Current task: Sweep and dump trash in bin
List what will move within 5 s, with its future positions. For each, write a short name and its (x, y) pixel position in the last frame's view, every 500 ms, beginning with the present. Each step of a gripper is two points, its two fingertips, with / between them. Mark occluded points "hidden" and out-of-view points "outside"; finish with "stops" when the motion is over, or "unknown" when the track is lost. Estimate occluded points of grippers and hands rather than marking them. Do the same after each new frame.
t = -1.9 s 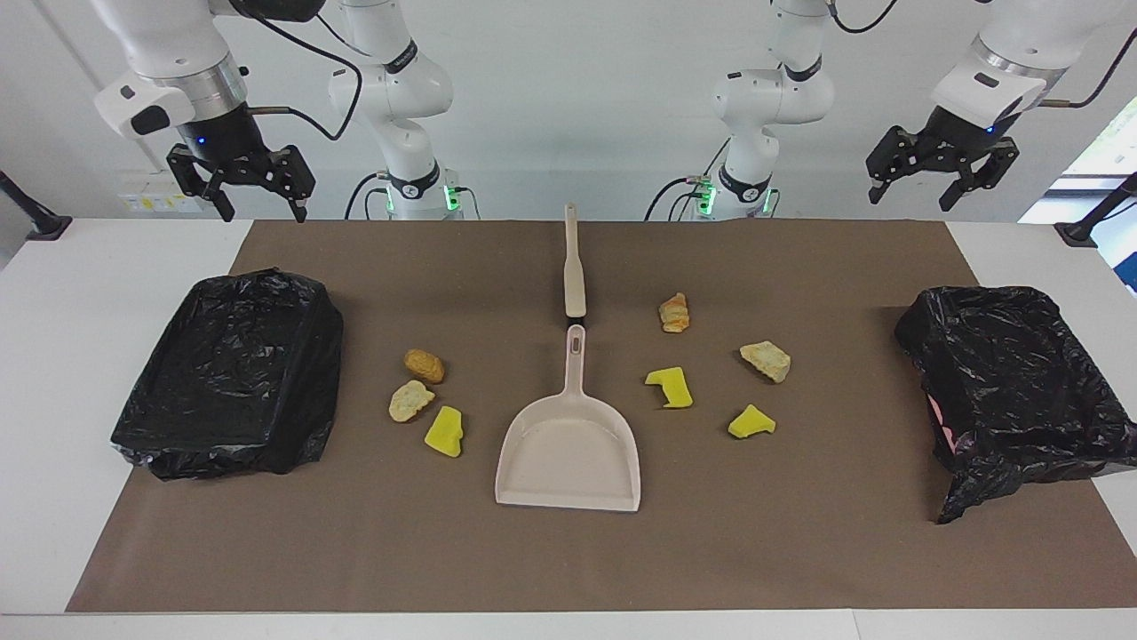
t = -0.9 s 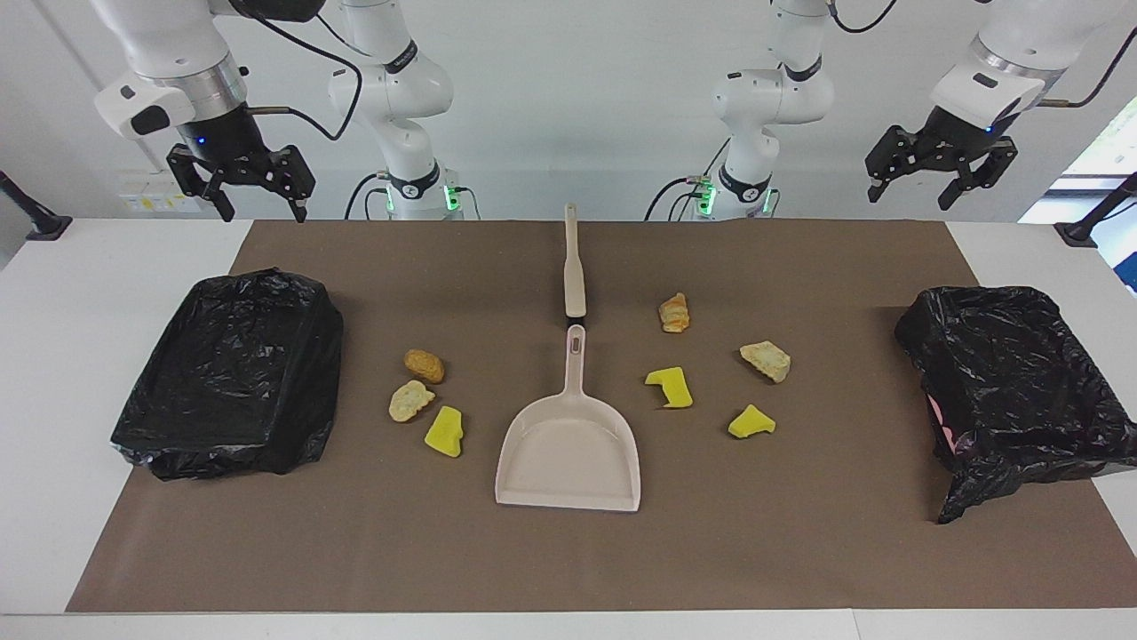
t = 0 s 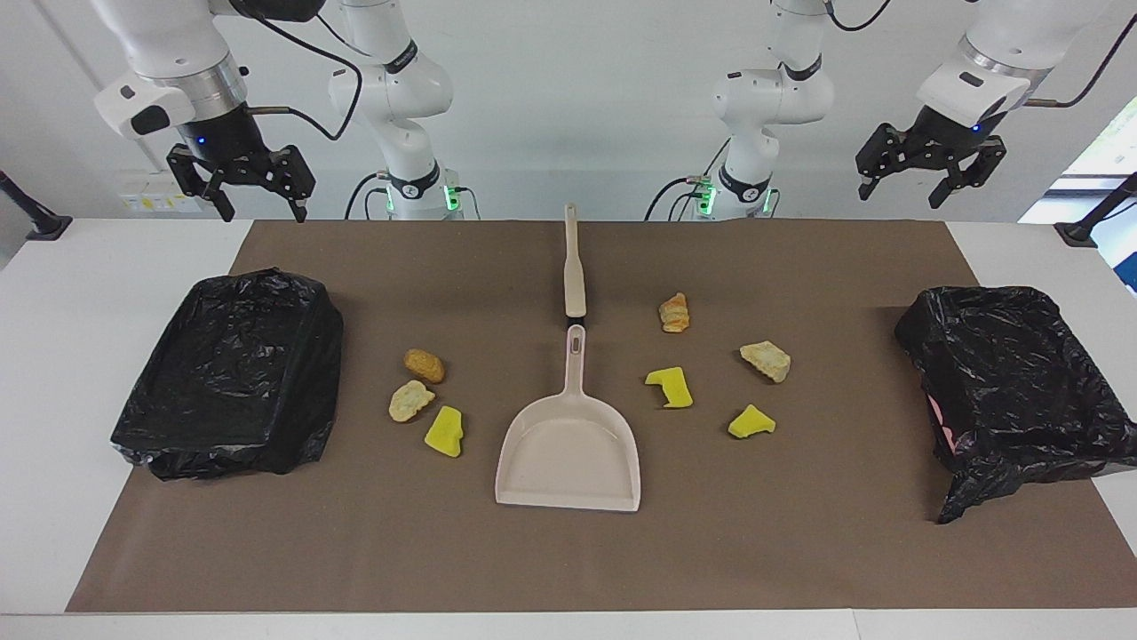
beige hand brush: (574, 270) (574, 270) (574, 270) (574, 270) (574, 270) (574, 270) (574, 270) (574, 270) (583, 271) (649, 289) (727, 315)
robot's left gripper: (868, 195)/(934, 201) (838, 193)/(902, 202) (755, 204)/(817, 210) (664, 221)/(718, 224) (609, 225)/(657, 228) (563, 227)/(606, 230) (554, 235)/(596, 237) (560, 242)/(592, 243) (576, 243)/(587, 242) (627, 248)/(639, 246) (703, 271)/(715, 268)
robot's right gripper: (233, 217)/(300, 218) (233, 217)/(300, 218) (233, 217)/(300, 218) (254, 227)/(319, 227) (346, 298)/(404, 301) (446, 345)/(497, 349) (516, 350)/(565, 358) (547, 356)/(596, 361) (547, 361)/(595, 366) (557, 364)/(592, 367) (565, 367)/(582, 366)

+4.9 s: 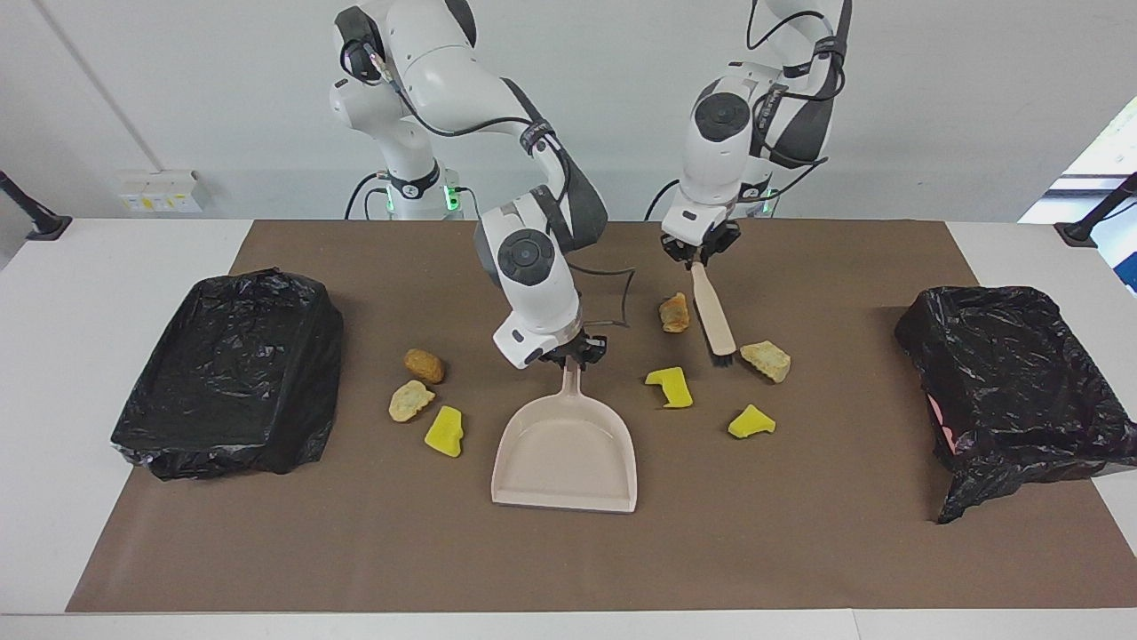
beige dustpan: (565, 446) (588, 425) (563, 366) (566, 366) (583, 361) (588, 356) (588, 356) (582, 354) (580, 345) (582, 338) (584, 337)
beige hand brush: (711, 309) (795, 338) (824, 338) (809, 367) (792, 391) (720, 379) (650, 346) (653, 317) (696, 308) (763, 319) (762, 320)
notched yellow sponge piece: (670, 386) (670, 386) (670, 386) (670, 386) (670, 386) (661, 381) (600, 355) (584, 345) (577, 333) (579, 326) (582, 324)
small yellow sponge piece: (751, 421) (751, 421) (751, 421) (751, 421) (751, 421) (684, 415) (618, 396) (596, 382) (590, 367) (596, 358) (597, 357)
pale bread chunk: (766, 361) (766, 361) (766, 361) (766, 361) (764, 361) (744, 354) (743, 354) (743, 354) (743, 354) (743, 354) (726, 353)
robot's left gripper: (687, 266)/(699, 264) (771, 294)/(784, 291) (796, 301)/(808, 297) (785, 328)/(798, 325) (777, 347)/(790, 347) (720, 338)/(732, 340) (656, 305)/(667, 309) (642, 268)/(654, 272) (672, 260)/(684, 258) (748, 282)/(759, 276) (745, 283)/(757, 278)
robot's right gripper: (566, 366)/(582, 367) (538, 351)/(554, 344) (483, 321)/(494, 307) (489, 334)/(497, 320) (510, 325)/(519, 313) (516, 319)/(525, 307) (516, 319)/(524, 307) (514, 320)/(523, 308) (502, 326)/(508, 313) (510, 323)/(513, 309) (509, 320)/(514, 306)

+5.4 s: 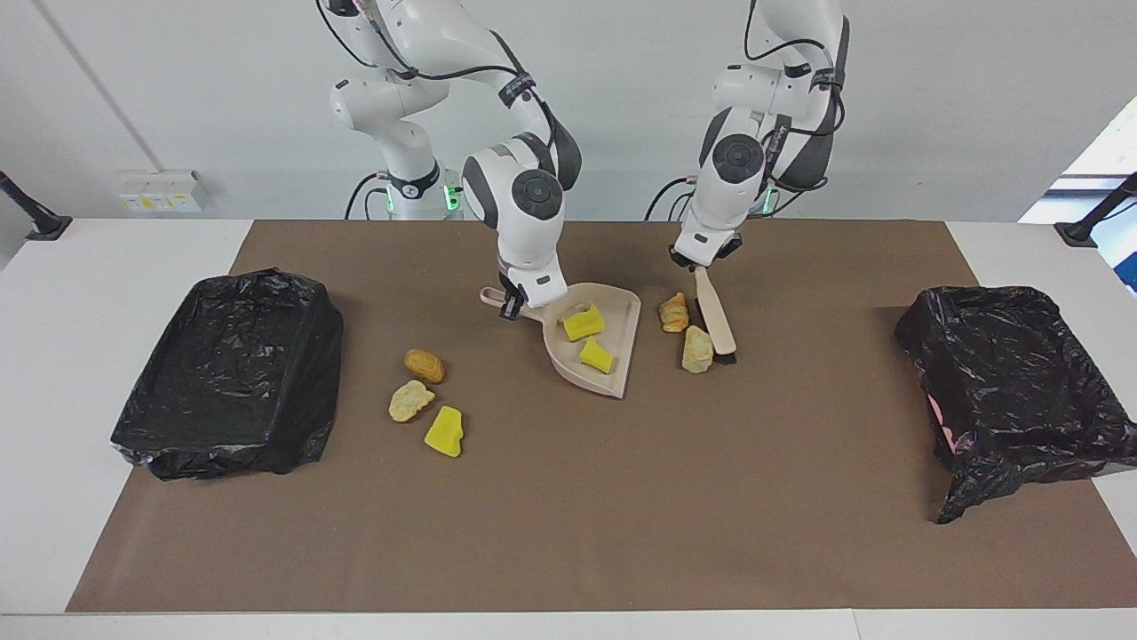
beige dustpan: (586, 334) (586, 334) (586, 334) (586, 334) (586, 334) (586, 334) (586, 334) (586, 334) (586, 334) (586, 334) (556, 347)
beige hand brush: (712, 309) (669, 307) (618, 299) (652, 294) (686, 289) (674, 268) (655, 265) (636, 264) (622, 269) (643, 265) (642, 254)
notched yellow sponge piece: (583, 322) (582, 322) (579, 322) (577, 321) (576, 320) (576, 320) (576, 320) (575, 320) (572, 322) (572, 322) (544, 331)
small yellow sponge piece: (597, 356) (595, 355) (565, 347) (563, 346) (561, 345) (561, 345) (561, 345) (561, 345) (561, 345) (561, 345) (528, 355)
golden croissant piece: (675, 313) (647, 319) (588, 352) (586, 352) (585, 352) (585, 352) (585, 352) (585, 352) (585, 352) (585, 352) (551, 365)
pale bread chunk: (696, 350) (652, 347) (631, 309) (628, 308) (625, 308) (625, 308) (624, 308) (620, 309) (606, 309) (609, 308) (587, 322)
robot's left gripper: (689, 268)/(701, 266) (653, 270)/(664, 269) (616, 258)/(628, 260) (637, 246)/(649, 247) (669, 244)/(682, 243) (655, 227)/(667, 225) (638, 218)/(650, 216) (619, 226)/(631, 225) (607, 230)/(618, 230) (631, 217)/(643, 216) (608, 207)/(620, 207)
robot's right gripper: (512, 316)/(517, 302) (512, 316)/(517, 303) (511, 316)/(517, 302) (511, 316)/(516, 302) (511, 316)/(516, 302) (511, 316)/(516, 302) (511, 316)/(516, 302) (511, 316)/(516, 302) (511, 316)/(516, 302) (504, 317)/(510, 304) (423, 308)/(435, 295)

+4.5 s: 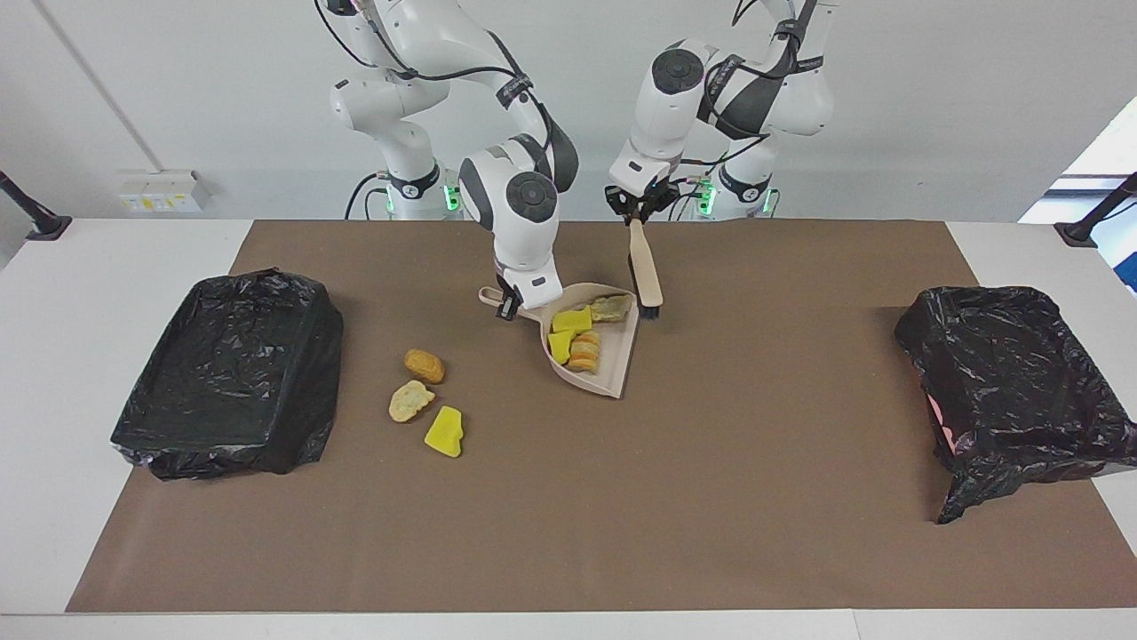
beige dustpan: (586, 334) (552, 347) (458, 355) (235, 332) (206, 326) (159, 329) (155, 331) (153, 339) (150, 342) (157, 321) (203, 309)
beige hand brush: (643, 265) (641, 253) (613, 239) (601, 245) stops
notched yellow sponge piece: (572, 322) (540, 331) (453, 332) (246, 309) (219, 304) (168, 304) (157, 308) (160, 317) (194, 333) (223, 373) (229, 393)
small yellow sponge piece: (561, 345) (523, 355) (422, 352) (199, 326) (171, 320) (157, 329) (207, 329) (234, 332) (238, 333) (239, 334) hidden
golden croissant piece: (585, 352) (546, 365) (445, 369) (219, 348) (192, 342) (193, 338) (238, 337) (259, 336) (259, 336) (259, 336) hidden
pale bread chunk: (609, 308) (583, 322) (504, 331) (301, 316) (275, 312) (224, 304) (213, 303) (211, 309) (216, 311) (241, 305) hidden
robot's left gripper: (631, 217)/(643, 216) (607, 207)/(618, 206) (591, 206)/(601, 206) (588, 215)/(599, 214) (588, 216)/(600, 215) (579, 230)/(621, 230) (628, 263)/(677, 267) (700, 253)/(757, 261) (768, 235)/(830, 243) (839, 218)/(905, 224) (850, 219)/(916, 226)
robot's right gripper: (502, 317)/(508, 304) (418, 307)/(430, 295) (283, 276)/(302, 266) (149, 262)/(170, 252) (73, 268)/(92, 257) (42, 287)/(56, 272) (30, 302)/(40, 286) (31, 314)/(38, 297) (29, 311)/(35, 293) (34, 275)/(41, 257) (92, 252)/(105, 237)

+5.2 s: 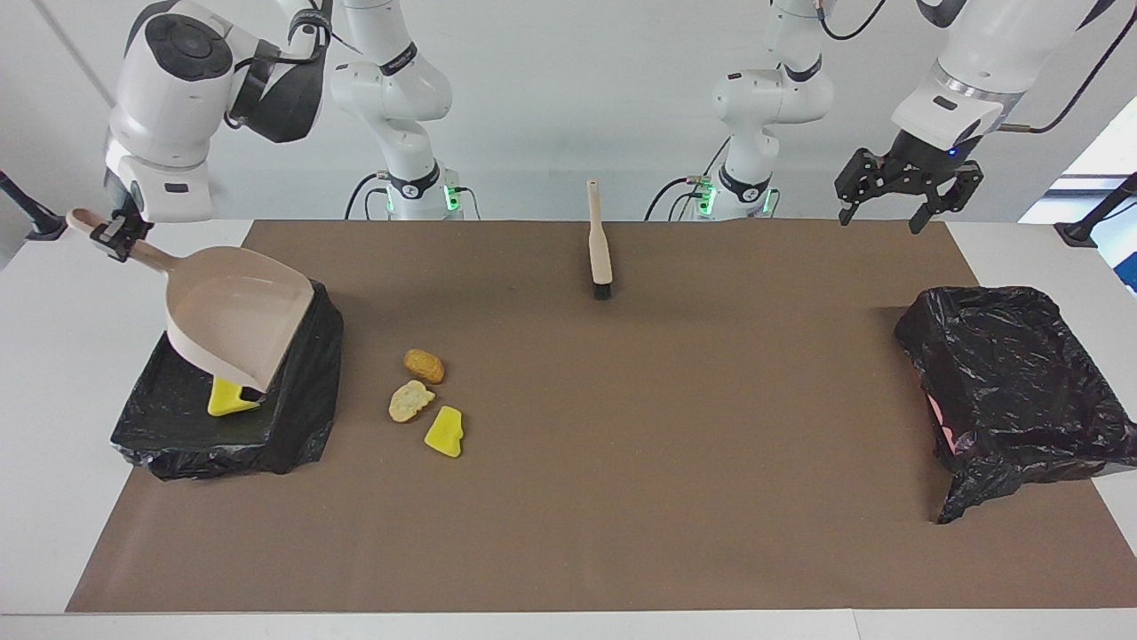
beige dustpan: (229, 309) (350, 339) (514, 390) (584, 424) (605, 441) (615, 448) stops
robot's left gripper: (850, 221)/(917, 227) (852, 210)/(917, 216) (854, 204)/(919, 209) (859, 205)/(924, 209) (862, 205)/(927, 209) (854, 204)/(919, 209) (847, 205)/(912, 210) (841, 216)/(908, 222) (795, 256)/(861, 266) (712, 312)/(773, 324) (620, 356)/(674, 365)
robot's right gripper: (151, 262)/(166, 249) (316, 275)/(334, 266) (490, 309)/(508, 306) (588, 352)/(606, 352) (604, 367)/(621, 367) (606, 372)/(623, 371) (587, 363)/(632, 361) (537, 291)/(592, 288) (532, 206)/(582, 202) (548, 179)/(593, 180) (577, 192)/(619, 191)

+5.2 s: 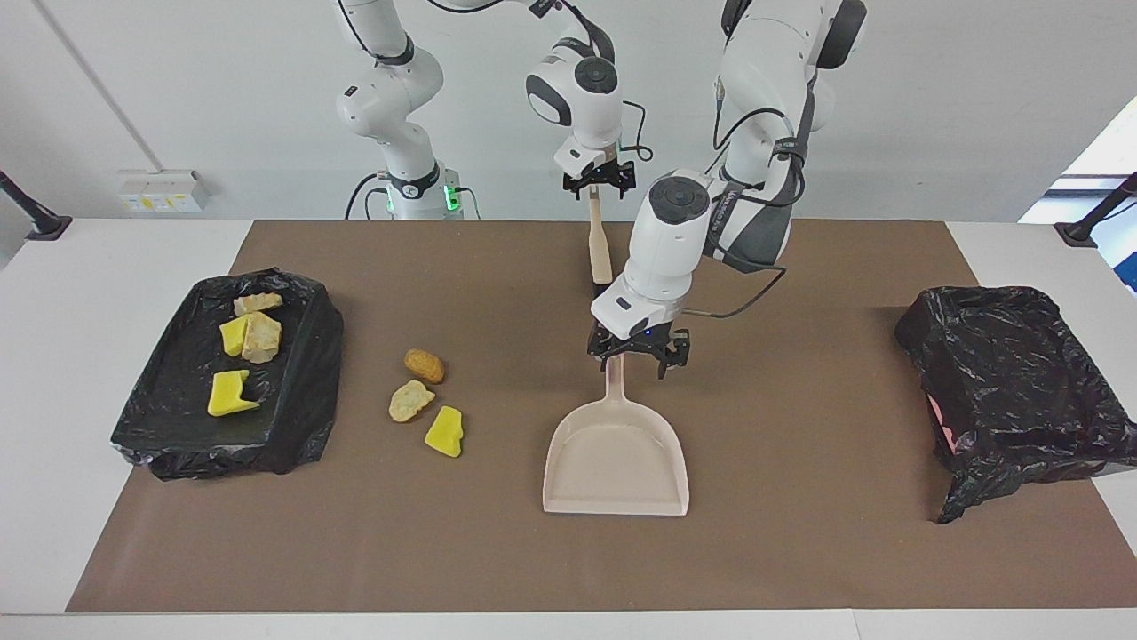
beige dustpan: (615, 448) (615, 448) (614, 452) (624, 445) (631, 423) (627, 402) (624, 389) (626, 382) (624, 373) (620, 365) (620, 364)
beige hand brush: (600, 245) (600, 245) (595, 246) (591, 245) (562, 241) (503, 268) (440, 308) (405, 347) (439, 367) (513, 360) (540, 357)
pale bread slice: (410, 400) (410, 400) (410, 400) (410, 400) (410, 400) (410, 400) (410, 400) (407, 402) (446, 404) (521, 403) (551, 400)
yellow sponge wedge: (444, 430) (444, 430) (444, 430) (444, 430) (444, 430) (444, 430) (444, 430) (444, 430) (482, 427) (548, 422) (572, 420)
robot's left gripper: (606, 368)/(659, 374) (593, 371)/(641, 377) (614, 380)/(631, 382) (648, 371)/(664, 377) (686, 359)/(698, 371) (691, 358)/(700, 372) (692, 350)/(698, 365) (693, 346)/(699, 360) (684, 335)/(689, 350) stops
robot's right gripper: (581, 197)/(621, 196) (574, 201)/(613, 201) (585, 205)/(601, 205) (587, 204)/(599, 204) (562, 188)/(574, 188) (500, 211)/(513, 211) (405, 270)/(419, 271) (381, 314)/(396, 314) (435, 321)/(449, 319) (516, 310)/(529, 306) (547, 281)/(559, 275)

